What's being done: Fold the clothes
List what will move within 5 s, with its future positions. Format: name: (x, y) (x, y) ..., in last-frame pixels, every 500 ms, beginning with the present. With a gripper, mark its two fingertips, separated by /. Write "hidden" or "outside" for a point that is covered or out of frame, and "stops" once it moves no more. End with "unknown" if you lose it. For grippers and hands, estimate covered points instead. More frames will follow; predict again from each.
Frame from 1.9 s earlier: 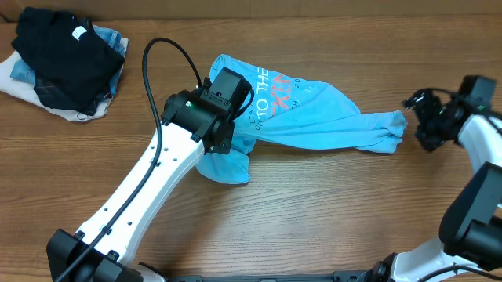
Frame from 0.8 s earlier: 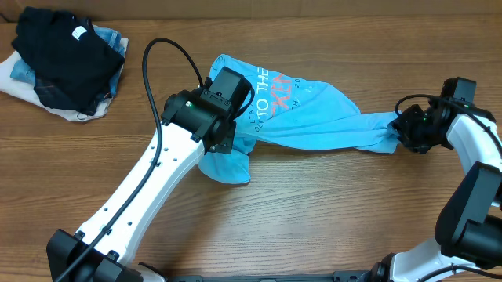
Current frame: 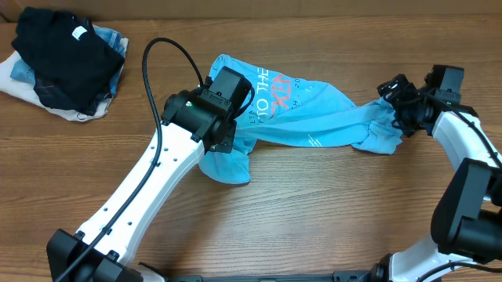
robot's left gripper: (205, 136)/(205, 136) (205, 136)/(205, 136) (206, 136)/(206, 136) (206, 136)/(206, 136) (204, 138)/(205, 138) (201, 139)/(201, 139) (198, 139)/(199, 139) stops
robot's right gripper: (379, 90)/(397, 117) (371, 101)/(382, 117) (334, 120)/(348, 139) (335, 115)/(344, 129) (335, 114)/(343, 127) (355, 110)/(358, 118) (373, 106)/(375, 111) (380, 104)/(384, 113) (380, 105)/(386, 117) (375, 102)/(380, 113) (379, 102)/(383, 110)

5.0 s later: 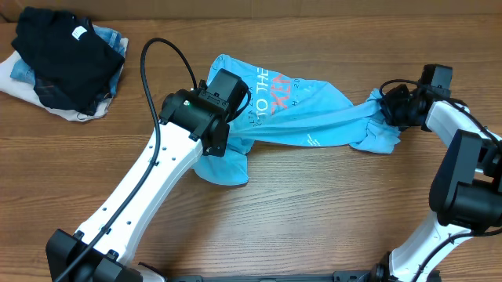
light blue T-shirt: (286, 117) (286, 117) (286, 116) (287, 118) (297, 131) (288, 148) (281, 145) (286, 129) (293, 114) (307, 103) (300, 120)
robot's left gripper: (195, 140)/(195, 140) (195, 140)/(195, 140) (195, 139)/(196, 139) (187, 135)/(188, 135) (170, 143)/(170, 143) (121, 144)/(122, 144) (60, 81)/(60, 81) (28, 100)/(28, 99) outside outside (153, 31)/(193, 39)
robot's right gripper: (379, 102)/(383, 110) (378, 105)/(381, 110) (382, 107)/(382, 107) (417, 88)/(417, 88) (454, 82)/(454, 83) outside outside outside outside (445, 20)/(450, 28) (420, 33)/(444, 65)

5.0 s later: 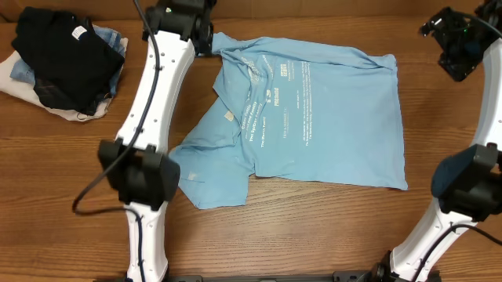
robot's left gripper: (153, 31)/(193, 39) (150, 73)/(200, 77) (132, 95)/(187, 93) (157, 160)/(201, 157) (183, 190)/(213, 180) (198, 192)/(220, 182) (189, 192)/(210, 181) (194, 190)/(209, 181) (194, 193)/(200, 189) (185, 198)/(199, 192) (169, 199)/(202, 189)
robot's right gripper: (420, 33)/(444, 65) (435, 50)/(465, 87) (439, 74)/(474, 111) (408, 114)/(440, 146) (379, 136)/(404, 165) (375, 142)/(395, 172) (374, 141)/(395, 171) (376, 143)/(397, 173) (379, 145)/(401, 175) (383, 146)/(405, 176) (387, 144)/(410, 175)

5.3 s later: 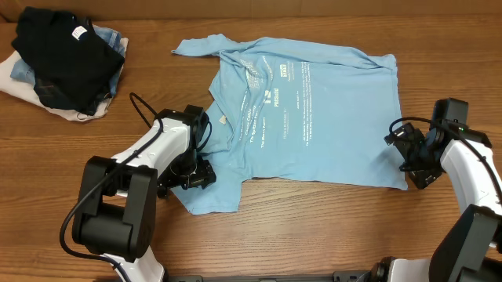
light blue T-shirt: (296, 123) (296, 123) (296, 123) (296, 123) (296, 123) (296, 123) (296, 123) (296, 123) (298, 124) (300, 128) (302, 136)
robot's left gripper: (168, 199)/(202, 188) (161, 201)/(196, 191) (164, 200)/(192, 192) (176, 194)/(185, 191) (181, 193)/(181, 193) (181, 193)/(182, 193) (182, 191)/(182, 191) (182, 191)/(182, 191) (175, 202)/(175, 202) (157, 208)/(157, 208) (152, 221)/(152, 221)
robot's right gripper: (387, 144)/(410, 175) (389, 144)/(411, 175) (389, 145)/(411, 176) (388, 146)/(411, 177) (396, 155)/(416, 184) (385, 172)/(404, 199) (393, 177)/(408, 199) (396, 182)/(402, 191) (400, 196)/(401, 197) (417, 187)/(417, 187) (436, 190)/(436, 191)

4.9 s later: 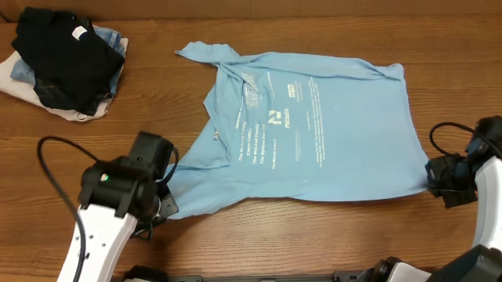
light blue T-shirt: (302, 135) (303, 139) (304, 142) (304, 142) (304, 142) (304, 142) (302, 141) (297, 141) (292, 141) (286, 140) (282, 140)
robot's left gripper: (152, 219)/(153, 219) (139, 231)/(176, 211) (167, 176)/(206, 164) (204, 159)/(237, 156) (217, 157)/(240, 154) (228, 154)/(231, 154) (210, 150)/(210, 150) (177, 123)/(177, 123) (147, 103)/(152, 102) (127, 115)/(164, 107) (118, 111)/(159, 96)
robot's right gripper: (432, 189)/(432, 189) (433, 174)/(447, 210) (428, 164)/(444, 203) (426, 162)/(443, 201) (426, 162)/(443, 201) (426, 162)/(443, 201) (426, 162)/(443, 201) (426, 162)/(443, 200) (426, 162)/(443, 200) (426, 162)/(443, 201) (415, 152)/(429, 191)

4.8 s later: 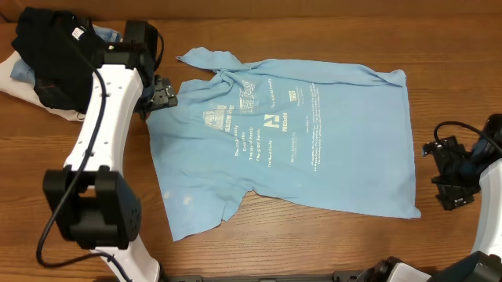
robot's left gripper: (123, 116)/(162, 105) (96, 124)/(143, 102) (83, 181)/(133, 153) (111, 226)/(154, 198) (133, 238)/(170, 210) (145, 245)/(179, 218) (151, 251)/(183, 224) (157, 247)/(181, 226) (164, 242)/(186, 220) (179, 232)/(181, 230) (182, 231)/(182, 231)
robot's right gripper: (422, 156)/(438, 194) (408, 153)/(421, 192) (405, 159)/(421, 200) (404, 165)/(421, 206) (405, 163)/(423, 203) (406, 161)/(424, 201) (407, 158)/(426, 197) (405, 158)/(423, 197) (404, 158)/(423, 197) (407, 158)/(426, 197) (400, 173)/(417, 212)

